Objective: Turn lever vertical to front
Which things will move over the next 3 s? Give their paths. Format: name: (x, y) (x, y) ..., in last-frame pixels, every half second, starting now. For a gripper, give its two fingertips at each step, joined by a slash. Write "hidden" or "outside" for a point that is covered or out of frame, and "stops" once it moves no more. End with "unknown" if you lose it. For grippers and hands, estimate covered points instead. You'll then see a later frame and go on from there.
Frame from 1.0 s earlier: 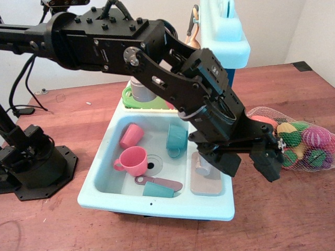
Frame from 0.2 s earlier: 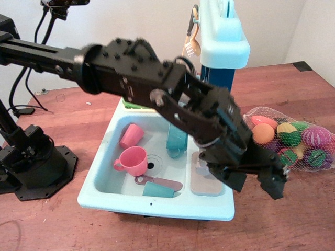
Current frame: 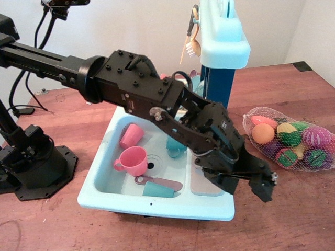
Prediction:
grey faucet lever: (204, 163) (204, 163) (204, 163) (203, 163) (198, 165) (195, 167) (195, 167)
black robot gripper: (232, 194)/(266, 202) (213, 168)/(243, 170) (215, 165)/(244, 167) (205, 171)/(231, 174) (182, 180)/(205, 184) (158, 190)/(178, 195) (121, 182)/(140, 187)

